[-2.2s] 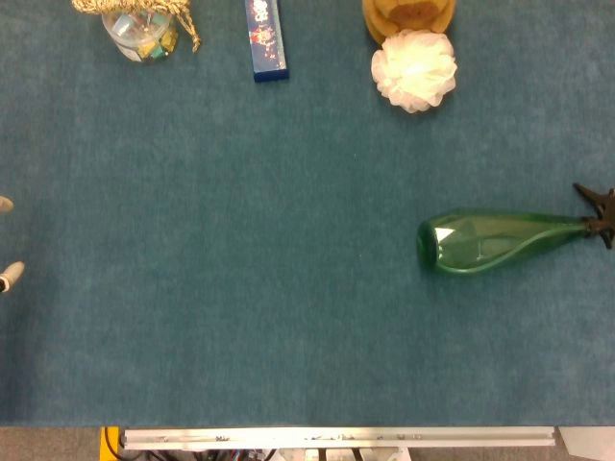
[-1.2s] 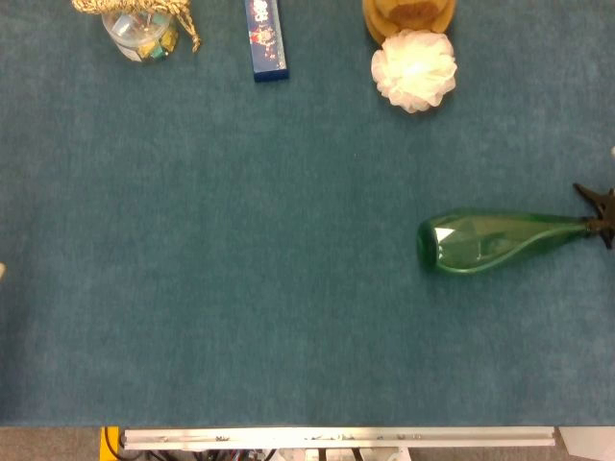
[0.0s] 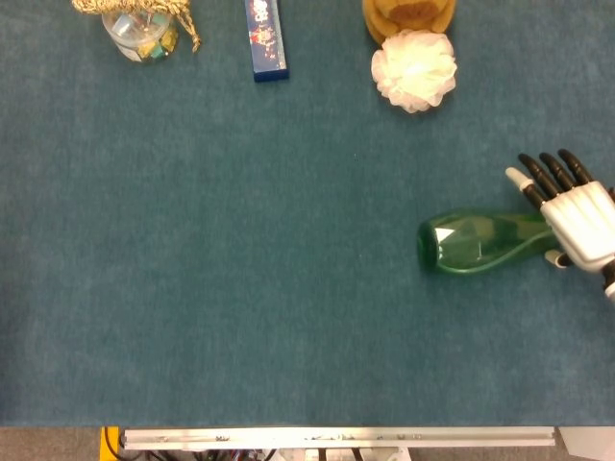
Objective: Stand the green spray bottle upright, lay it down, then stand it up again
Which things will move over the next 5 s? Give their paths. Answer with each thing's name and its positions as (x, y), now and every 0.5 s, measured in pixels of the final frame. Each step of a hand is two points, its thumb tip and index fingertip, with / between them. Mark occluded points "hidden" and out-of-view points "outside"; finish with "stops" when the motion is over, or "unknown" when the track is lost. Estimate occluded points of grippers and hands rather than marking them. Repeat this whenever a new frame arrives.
green spray bottle: (507, 236) (509, 223) (509, 214) (509, 213) (509, 213) (509, 213) (509, 213) (511, 216) (519, 226) (533, 237) (551, 247)
right robot hand: (549, 255)/(509, 171) (553, 229)/(518, 145) (562, 206)/(533, 119) (536, 239)/(506, 145) (510, 230)/(470, 168) (499, 201)/(449, 177) (467, 193)/(428, 181) (457, 223)/(420, 216) (463, 250)/(431, 253) (476, 273)/(453, 285) (496, 288)/(480, 303)

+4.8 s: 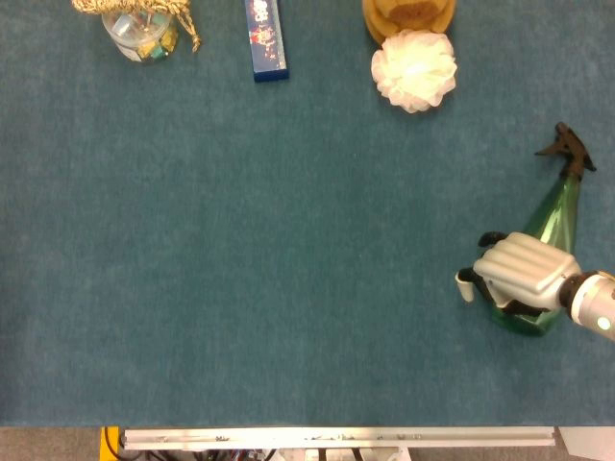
green spray bottle: (545, 244) (562, 252) (562, 252) (556, 252) (556, 252) (556, 252) (556, 252) (556, 251) (549, 249) (527, 245) (497, 244)
right robot hand: (490, 286)/(470, 299) (508, 292)/(502, 312) (520, 293)/(523, 314) (526, 259)/(515, 278) (588, 229)/(539, 156) (613, 221)/(588, 137) (606, 228)/(563, 143) (593, 221)/(548, 137) (576, 214)/(529, 129) (547, 207)/(498, 124) (512, 204)/(458, 123)

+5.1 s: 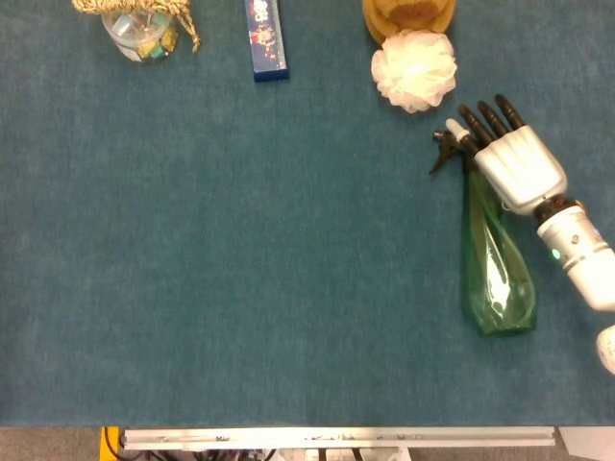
green spray bottle: (491, 244) (493, 244) (493, 244) (493, 244) (493, 244) (505, 243) (527, 230) (544, 216) stops
right robot hand: (505, 204)/(450, 123) (525, 228)/(469, 148) (505, 247)/(459, 202) (471, 296)/(441, 299) (478, 317)/(456, 325) (504, 318)/(486, 325) (542, 309)/(526, 312) (572, 294)/(556, 293) (577, 283)/(556, 282) (567, 255)/(534, 226) (574, 207)/(532, 132)

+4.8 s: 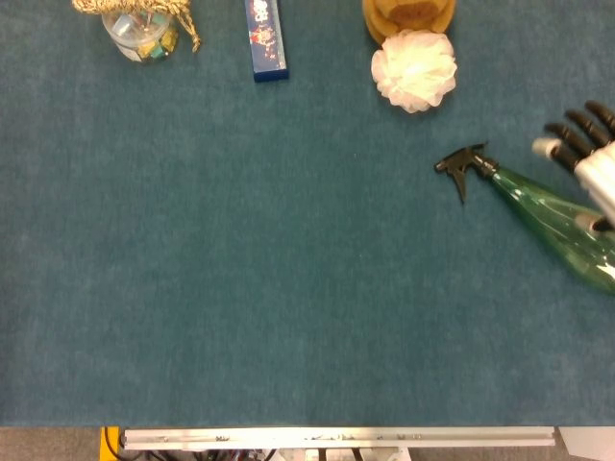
green spray bottle: (549, 215) (549, 215) (549, 215) (544, 222) (528, 232) (511, 249) (504, 259) (505, 255) (505, 255) (505, 255) (511, 249)
right robot hand: (579, 219)/(536, 146) (567, 188)/(527, 112) (551, 176)/(510, 99) (535, 178)/(492, 111) (514, 188)/(470, 118) (486, 204)/(438, 137) (476, 216)/(423, 150) (512, 205)/(465, 130) (519, 254)/(464, 182) (528, 288)/(468, 221) (544, 285)/(485, 218)

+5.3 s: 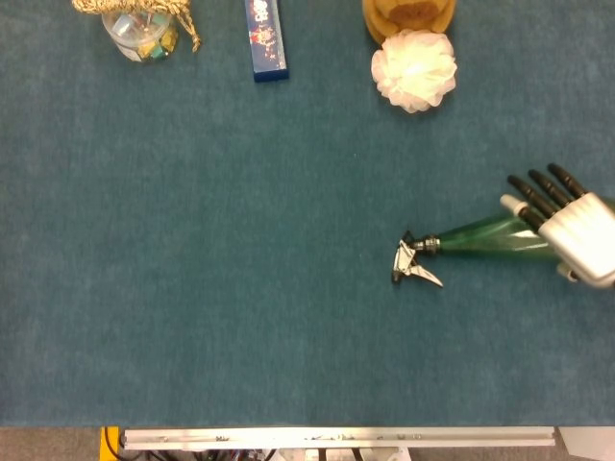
green spray bottle: (519, 238) (525, 217) stops
right robot hand: (560, 268)/(504, 199) (584, 237)/(536, 163) (587, 254)/(539, 174) (569, 265)/(512, 188) (533, 263)/(473, 193) (509, 260)/(449, 194) (506, 259)/(449, 197) (504, 259)/(449, 200) (502, 257)/(452, 202) (502, 256)/(456, 205) (500, 253)/(460, 202)

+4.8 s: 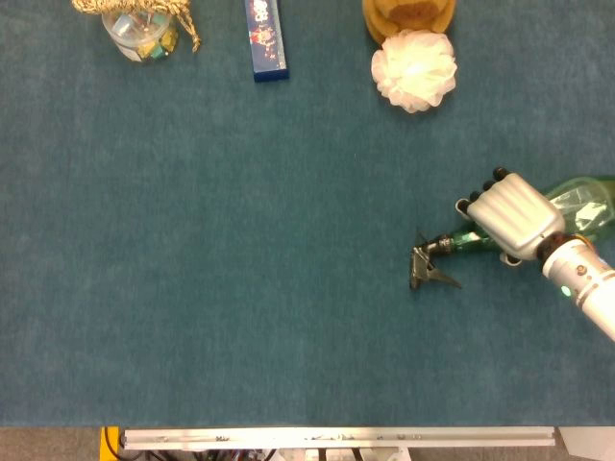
green spray bottle: (531, 223) (523, 217) (512, 211) (493, 208) (480, 204) (474, 200) (454, 200) (457, 197) (464, 194) (469, 188) (471, 185)
right robot hand: (503, 255)/(459, 206) (497, 249)/(460, 197) (486, 242)/(458, 193) (474, 236)/(450, 189) (461, 233)/(443, 184) (453, 231)/(443, 175) (449, 225)/(448, 171) (455, 217)/(459, 163) (459, 214)/(463, 158) (465, 216)/(466, 143) (470, 209)/(481, 110)

